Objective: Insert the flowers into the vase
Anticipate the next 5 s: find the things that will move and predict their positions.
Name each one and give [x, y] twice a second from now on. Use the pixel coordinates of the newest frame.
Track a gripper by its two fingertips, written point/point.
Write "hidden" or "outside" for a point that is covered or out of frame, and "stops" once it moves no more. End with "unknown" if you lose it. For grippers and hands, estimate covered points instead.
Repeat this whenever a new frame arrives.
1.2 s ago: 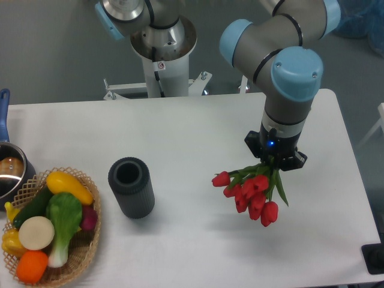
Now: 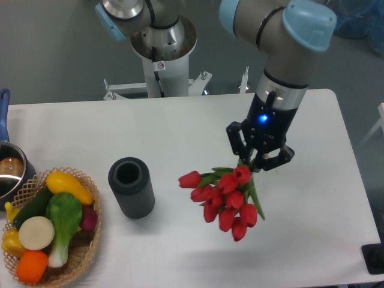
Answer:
red tulip bouquet: [225, 198] [176, 195] [145, 173] [132, 147] [127, 142] [125, 142] [122, 144] [120, 149] [118, 153] [116, 156] [114, 164]
gripper: [245, 176]/[245, 176] [197, 184]/[197, 184] [166, 173]/[165, 173] [145, 156]/[144, 155] [137, 149]/[135, 147] [134, 151]/[132, 147] [132, 154]/[130, 151] [131, 158]/[128, 154] [131, 162]/[127, 157] [129, 163]/[125, 157] [130, 172]/[121, 160]

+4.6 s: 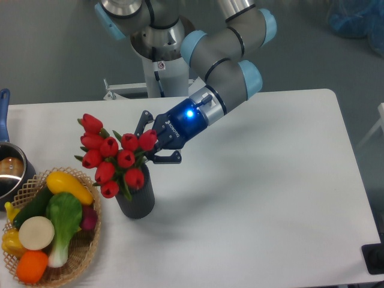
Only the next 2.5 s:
red tulip bouquet: [116, 157] [113, 166] [114, 169] [116, 165] stops
gripper: [129, 164]/[124, 158] [130, 173]/[121, 160] [133, 176]/[120, 157] [156, 180]/[131, 148] [200, 163]/[169, 136] [254, 148]/[218, 132]

